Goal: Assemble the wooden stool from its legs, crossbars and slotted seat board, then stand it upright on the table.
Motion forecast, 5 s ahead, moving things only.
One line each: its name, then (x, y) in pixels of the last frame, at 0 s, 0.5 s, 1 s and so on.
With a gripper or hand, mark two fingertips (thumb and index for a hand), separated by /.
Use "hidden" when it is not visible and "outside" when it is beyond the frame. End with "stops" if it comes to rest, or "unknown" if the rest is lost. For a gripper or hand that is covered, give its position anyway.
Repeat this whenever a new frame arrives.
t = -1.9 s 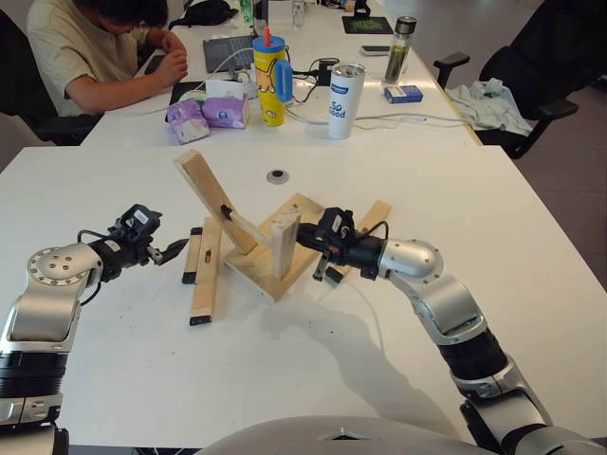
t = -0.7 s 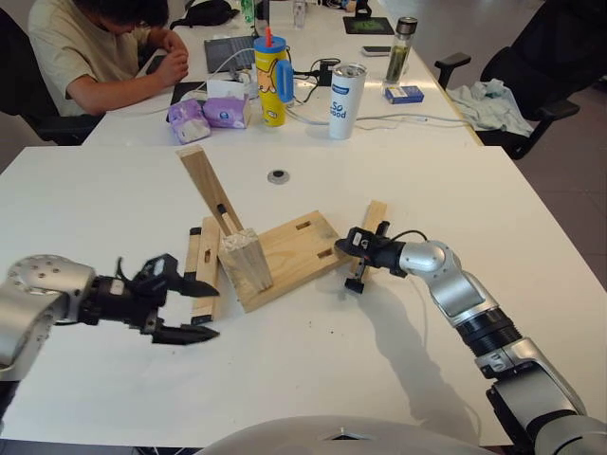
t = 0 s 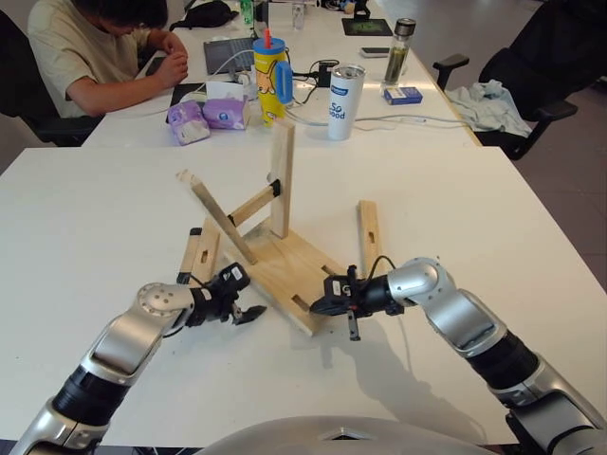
slotted wooden seat board with two braced legs: (272, 246) (305, 235) stops
short wooden crossbar with black ends: (190, 256) (190, 256) (190, 256) (189, 255) (188, 255) (190, 253) (178, 186) (266, 119) (306, 127) (323, 152) (356, 183)
left gripper: (249, 280)/(267, 308) (249, 246)/(269, 269) (144, 190)/(187, 194) (157, 227)/(193, 232) (171, 264)/(198, 269) (175, 261)/(195, 264) (164, 192)/(185, 196) (245, 128)/(264, 143) (286, 134)/(302, 151) (300, 142)/(320, 164) (289, 139)/(319, 166)
right gripper: (309, 310)/(312, 304) (280, 299)/(283, 294) (285, 249)/(288, 246) (291, 245)/(297, 239) (297, 241)/(306, 231) (303, 226)/(313, 218) (295, 214)/(305, 208) (316, 142)/(327, 142) (335, 106)/(346, 105) (347, 105)/(358, 103) (375, 144)/(385, 142)
hand on the left: (179, 56)/(187, 58) (178, 58)/(186, 60) (179, 54)/(187, 56) (179, 54)/(186, 55) (178, 53)/(186, 55) (175, 56)/(183, 58) (172, 58)/(180, 60) (166, 55)/(174, 61) stops

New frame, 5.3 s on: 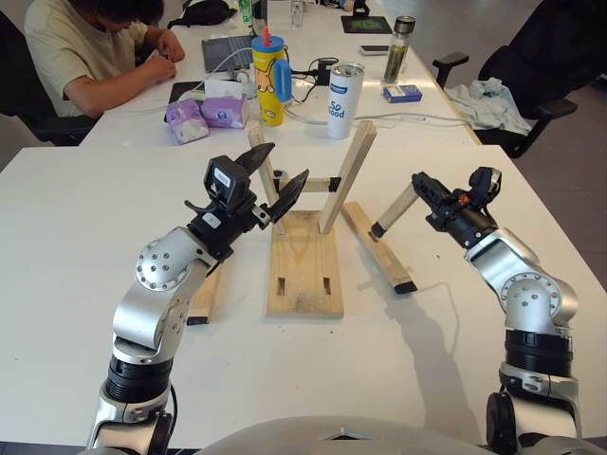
short wooden crossbar with black ends: (398, 208) (392, 211) (394, 214) (385, 218) (387, 220) (388, 216) (385, 218) stops
left gripper: (275, 143)/(309, 170) (284, 154)/(316, 179) (283, 155)/(314, 181) (280, 154)/(312, 178) (276, 152)/(308, 176) (273, 151)/(305, 175) (274, 152)/(306, 176) (275, 153)/(307, 176) (274, 155)/(307, 176) (272, 165)/(303, 186) (270, 178)/(300, 199)
right gripper: (412, 176)/(421, 173) (404, 184)/(414, 180) (404, 187)/(414, 183) (385, 193)/(395, 189) (390, 197)/(399, 193) (388, 208)/(405, 205) (388, 164)/(408, 163) (388, 135)/(410, 134) (390, 148)/(412, 148) (405, 144)/(430, 142) (382, 261)/(408, 251)

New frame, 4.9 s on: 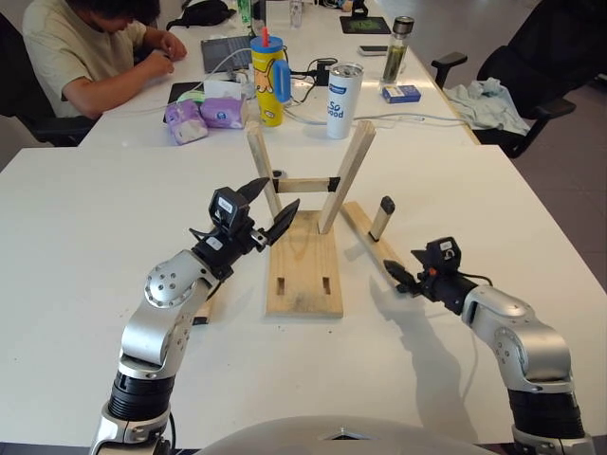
short wooden crossbar with black ends: (381, 220) (381, 220) (423, 127) (453, 49) (405, 117) (380, 147) (312, 158) (250, 163) (255, 183) (275, 207) (296, 230)
slotted wooden leg with black tip: (378, 246) (376, 246) (378, 155) (369, 81) (322, 165) (309, 199) (259, 205) (205, 201) (208, 210) (226, 224) (244, 237)
left gripper: (269, 177)/(300, 198) (272, 180)/(302, 200) (265, 154)/(293, 170) (263, 127)/(287, 136) (289, 129)/(301, 130) (285, 158)/(298, 159) (237, 176)/(249, 179) (190, 176)/(199, 182) (199, 187)/(205, 198) (222, 203)/(226, 219) (246, 218)/(247, 239)
right gripper: (383, 261)/(411, 250) (376, 265)/(399, 255) (377, 193)/(401, 187) (376, 140)/(399, 135) (359, 225)/(373, 206) (354, 253)/(365, 230) (342, 265)/(345, 243) (312, 315)/(316, 278) (308, 322)/(311, 282) (311, 315)/(313, 277) (313, 308)/(315, 272)
hand on the left: (162, 54)/(171, 59) (153, 56)/(162, 64) (154, 56)/(163, 64) (156, 56)/(165, 64) (153, 57)/(163, 66) (155, 56)/(164, 64) (156, 57)/(166, 64) (171, 58)/(180, 63) (151, 49)/(160, 55) (121, 37)/(131, 46) (91, 25)/(102, 37)
hand on the right: (170, 52)/(177, 60) (172, 52)/(179, 59) (173, 52)/(180, 58) (173, 49)/(180, 55) (167, 36)/(172, 37) (148, 17)/(146, 10) (131, 4)/(125, 3) outside outside outside (109, 31)/(119, 41)

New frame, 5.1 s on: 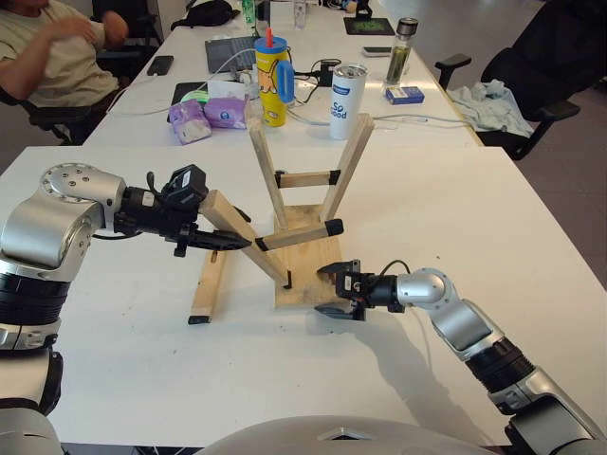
short wooden crossbar with black ends: (300, 235) (314, 245) (318, 247) (316, 245) (313, 243) (300, 245) stops
slotted wooden leg with black tip: (248, 240) (263, 241) (268, 241) (265, 240) (263, 239) (249, 237) stops
slotted wooden leg with black tip: (211, 269) (211, 269) (211, 269) (211, 269) (211, 269) (210, 271) (264, 226) (333, 170) (402, 114) (416, 145) (417, 198)
left gripper: (250, 221)/(251, 244) (271, 224)/(273, 248) (260, 232)/(270, 252) (226, 242)/(250, 257) (193, 252)/(230, 263) (194, 283)/(225, 288) (237, 254)/(269, 262) (290, 210)/(326, 224) (343, 165)/(382, 185) (353, 190)/(387, 213) (351, 232)/(378, 258)
right gripper: (314, 307)/(316, 271) (312, 308)/(315, 272) (308, 307)/(314, 271) (302, 303)/(312, 269) (297, 299)/(310, 267) (283, 299)/(297, 267) (319, 275)/(329, 247) (369, 245)/(372, 222) (419, 215)/(415, 197) (439, 206)/(439, 194) (451, 203)/(457, 196)
hand on the left: (85, 23)/(96, 35) (141, 51)/(151, 59) (161, 63)/(170, 70) (157, 66)/(166, 72) (154, 68)/(162, 75) (154, 69)/(162, 76) (153, 66)/(161, 73) (152, 62)/(159, 69) (151, 59)/(158, 65) stops
hand on the right: (109, 31)/(119, 41) outside outside outside (152, 64)/(162, 63) (153, 64)/(164, 63) (153, 61)/(163, 61) (152, 58)/(161, 58) stops

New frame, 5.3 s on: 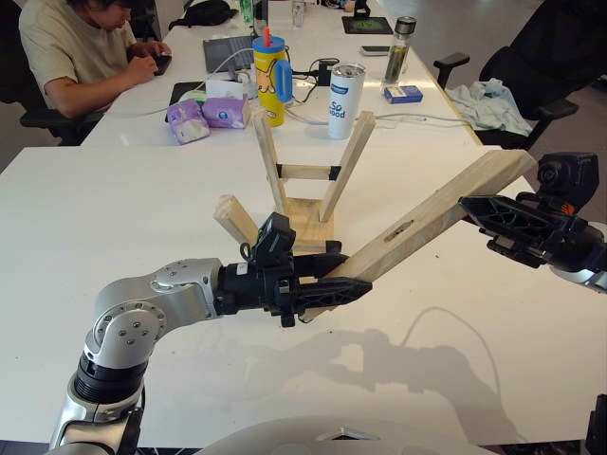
slotted wooden seat board with two braced legs: (303, 218) (303, 218) (303, 218) (303, 218) (303, 218) (301, 219) (298, 216) (295, 212) (292, 209) stops
short wooden crossbar with black ends: (300, 246) (300, 246) (300, 246) (300, 246) (300, 246) (297, 246) (292, 240) (285, 234) (279, 227) stops
slotted wooden leg with black tip: (248, 234) (248, 234) (248, 234) (248, 234) (247, 234) (244, 235) (241, 229) (236, 222) (232, 215) stops
slotted wooden leg with black tip: (417, 230) (409, 229) (400, 228) (383, 228) (369, 225) (359, 231) (348, 230) (336, 227) (325, 225) stops
left gripper: (350, 257)/(373, 285) (325, 265)/(347, 294) (301, 274)/(322, 302) (294, 281)/(311, 311) (294, 283)/(309, 315) (296, 282)/(311, 313) (292, 275)/(311, 303) (287, 267)/(310, 291) (283, 259)/(309, 279) (273, 264)/(300, 282) (273, 263)/(300, 281)
right gripper: (459, 201)/(469, 197) (439, 207)/(453, 200) (419, 212)/(437, 202) (397, 216)/(419, 205) (377, 220)/(399, 197) (362, 237)/(376, 202) (348, 242)/(361, 207) (336, 244)/(348, 210) (323, 246)/(335, 214) (347, 137)/(361, 109) (336, 66)/(354, 49)
hand on the left: (151, 58)/(157, 64) (151, 58)/(157, 65) (151, 59)/(157, 65) (152, 59)/(158, 65) (152, 60)/(158, 66) (149, 63)/(157, 69) (150, 66)/(157, 72) (151, 69)/(158, 75) stops
hand on the right: (151, 53)/(159, 55) (151, 53)/(159, 55) (151, 53)/(159, 55) (152, 53)/(160, 55) (151, 52)/(160, 54) (149, 57)/(158, 59) (150, 61)/(158, 62) (151, 64)/(159, 66) stops

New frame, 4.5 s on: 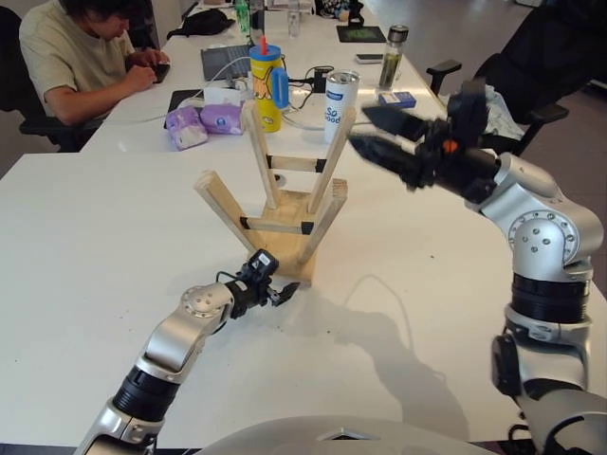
slotted wooden seat board with two braced legs: (290, 207) (292, 207) (294, 208) (295, 208) (294, 206) (294, 203) (295, 195) (296, 191) (296, 194) (296, 198) (295, 203)
short wooden crossbar with black ends: (277, 226) (279, 226) (281, 225) (282, 224) (282, 221) (283, 219) (291, 212) (298, 208) (286, 211) (269, 214) (251, 218)
slotted wooden leg with black tip: (230, 212) (232, 212) (234, 211) (236, 210) (237, 208) (238, 206) (246, 202) (253, 201) (242, 199) (227, 197) (212, 195)
slotted wooden leg with black tip: (324, 220) (325, 220) (326, 221) (327, 220) (327, 216) (328, 213) (337, 202) (344, 197) (329, 204) (308, 214) (287, 224)
left gripper: (273, 264)/(300, 282) (273, 263)/(300, 281) (274, 262)/(301, 279) (275, 260)/(303, 277) (277, 257)/(305, 273) (278, 253)/(306, 269) (273, 256)/(303, 272) (200, 233)/(242, 237) (189, 237)/(230, 240) (197, 249)/(234, 254) (205, 261)/(238, 268)
right gripper: (347, 137)/(361, 109) (336, 66)/(354, 49) (307, 66)/(330, 53) (281, 152)/(307, 135) (301, 209)/(322, 189) (322, 265)/(336, 243) (308, 245)/(324, 226) (351, 242)/(374, 232) (343, 231)/(362, 215) (318, 216)/(331, 189) (294, 200)/(301, 164)

